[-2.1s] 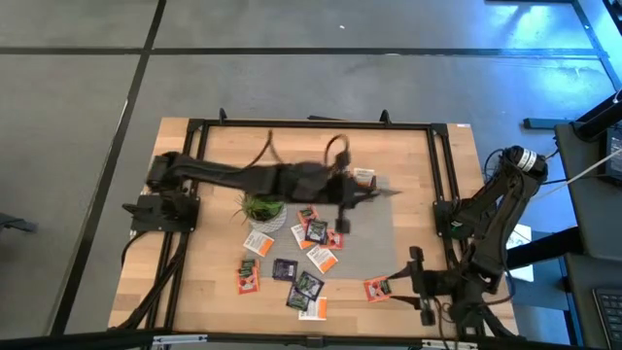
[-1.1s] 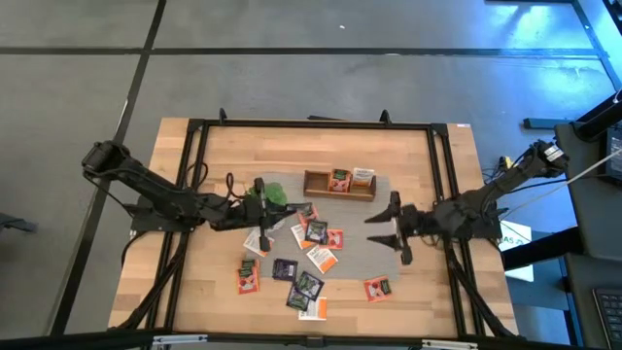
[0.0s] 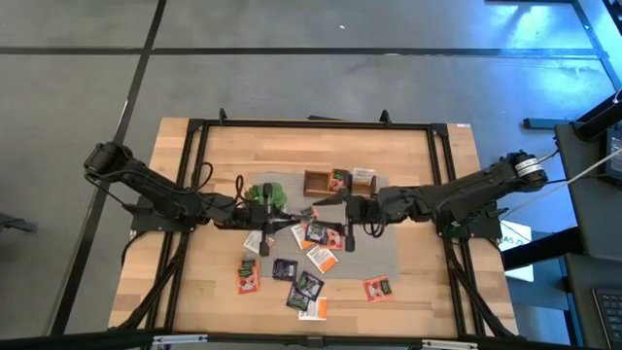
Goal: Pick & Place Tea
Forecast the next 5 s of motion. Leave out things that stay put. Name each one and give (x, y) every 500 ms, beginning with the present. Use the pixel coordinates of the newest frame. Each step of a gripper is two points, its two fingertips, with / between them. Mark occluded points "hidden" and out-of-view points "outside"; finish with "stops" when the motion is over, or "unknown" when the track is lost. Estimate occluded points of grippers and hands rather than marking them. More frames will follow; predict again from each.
black tea packet: (304, 217) (304, 216) (305, 215) (314, 194) (320, 175) stops
robot's left gripper: (301, 220)/(301, 221) (301, 221)/(301, 222) (301, 220)/(301, 221) (298, 220)/(298, 231) (296, 227)/(295, 238) (296, 227)/(295, 238) (296, 227)/(295, 238) (296, 227)/(295, 238) (299, 231)/(297, 241) (328, 241)/(327, 250) (329, 244)/(330, 253)
robot's right gripper: (313, 221)/(313, 204) (310, 217)/(309, 211) (310, 215)/(310, 214) (320, 202)/(320, 202) (327, 171)/(327, 170) (324, 170)/(324, 170) (322, 170)/(322, 170) (321, 172)/(322, 169) (326, 188)/(327, 182) (341, 239)/(339, 232) (339, 243)/(338, 237)

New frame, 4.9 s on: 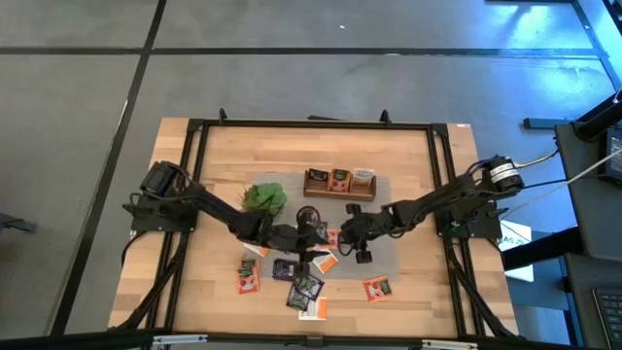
dark purple tea packet: (316, 231) (317, 230) (318, 230) (319, 228) (320, 226) (321, 224) (323, 220) (324, 218) stops
robot's left gripper: (330, 245)/(330, 254) (324, 240)/(326, 248) (318, 242)/(319, 249) (317, 243)/(320, 249) (318, 238)/(322, 242) (316, 238)/(324, 244) (320, 234)/(329, 239) (321, 232)/(330, 236) (323, 233)/(332, 236) stops

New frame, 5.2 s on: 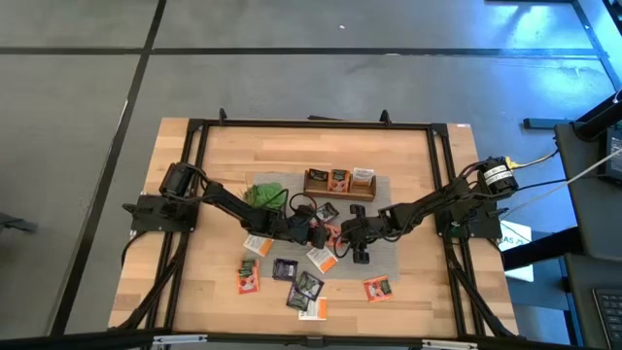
red tea packet: (330, 234) (329, 234) (338, 248) (342, 258) (340, 257) (341, 256) (343, 254) (345, 240) (344, 214) (343, 187) (342, 182)
robot's left gripper: (326, 236)/(329, 237) (327, 236)/(327, 236) (334, 247)/(334, 247) (340, 255)/(340, 255) (336, 253)/(336, 253) (337, 252)/(337, 252) (337, 251)/(337, 252) (334, 226)/(335, 234) (315, 225)/(314, 234) (303, 237)/(301, 246) (304, 236)/(301, 245)
robot's right gripper: (343, 242)/(343, 236) (341, 241)/(340, 235) (350, 238)/(349, 231) (349, 251)/(346, 242) (346, 253)/(344, 241) (345, 251)/(344, 245) (345, 248)/(345, 248) (350, 232)/(350, 232) (352, 195)/(352, 194) (351, 175)/(351, 175) (351, 177)/(351, 177)

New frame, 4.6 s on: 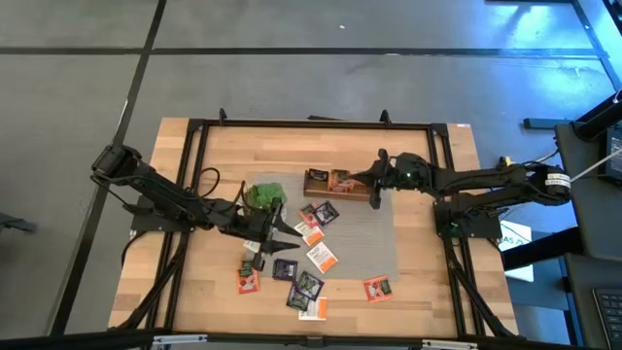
robot's left gripper: (303, 237)/(301, 246) (304, 236)/(301, 245) (304, 236)/(301, 245) (304, 236)/(301, 245) (304, 236)/(301, 245) (306, 237)/(303, 246) (334, 241)/(332, 249) (350, 267)/(348, 275) (356, 286)/(354, 294) (369, 290)/(367, 298) (370, 286)/(369, 294)
robot's right gripper: (352, 177)/(352, 176) (350, 178)/(350, 178) (346, 179)/(346, 179) (348, 176)/(348, 175) (347, 179)/(348, 176) (346, 180)/(348, 171) (356, 231)/(353, 221) (371, 268)/(366, 258) (383, 294)/(380, 284) (385, 299)/(387, 291) (388, 291)/(391, 284)

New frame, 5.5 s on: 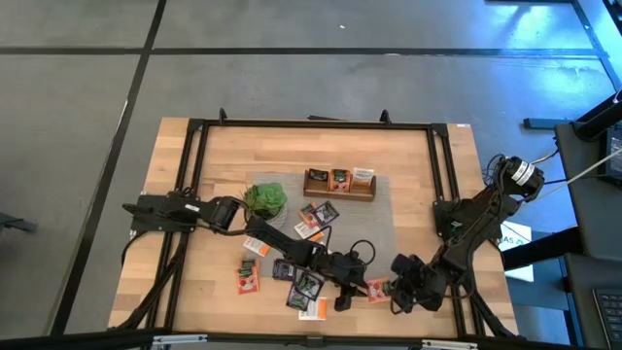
red tea packet: (379, 290) (379, 291) (378, 291) (377, 291) (378, 291) (378, 291) (378, 292) (377, 293) (375, 294) (376, 289) (370, 274)
robot's left gripper: (368, 290)/(367, 297) (368, 289)/(367, 297) (367, 289)/(366, 296) (367, 289)/(367, 296) (366, 288)/(365, 296) (366, 288)/(365, 295) (366, 288)/(365, 295) (366, 288)/(365, 295) (366, 288)/(365, 295) (365, 281)/(364, 288) (352, 249)/(352, 257)
robot's right gripper: (389, 293)/(392, 286) (390, 291)/(395, 285) (385, 295)/(390, 290) (386, 291)/(388, 289) (385, 288)/(386, 287) (382, 290)/(383, 289) (383, 293)/(384, 291) (383, 299)/(388, 294) (383, 301)/(387, 297) (386, 301)/(386, 301) (383, 269)/(383, 269)

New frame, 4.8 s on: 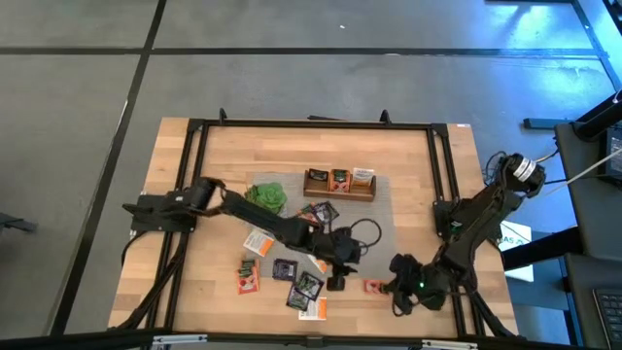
red tea packet: (376, 287) (362, 256) (352, 252) (348, 252) (346, 248) (345, 242) (343, 235) (343, 236) (342, 238) (343, 234) (346, 214)
robot's left gripper: (358, 264)/(357, 272) (341, 242)/(341, 250) (338, 248)/(338, 256) (345, 251)/(345, 258) (346, 253)/(346, 253) (342, 243)/(342, 244) (334, 237)/(334, 238) (335, 238)/(334, 239) (335, 239)/(334, 239) (335, 238)/(335, 239) (334, 228)/(334, 237)
robot's right gripper: (384, 289)/(384, 289) (371, 254)/(371, 254) (363, 252)/(363, 251) (360, 251)/(360, 251) (359, 252)/(359, 251) (372, 249)/(372, 238) (361, 258)/(360, 246) (356, 249)/(356, 237) (354, 245)/(355, 233) (355, 238)/(355, 237) (357, 221)/(357, 220)

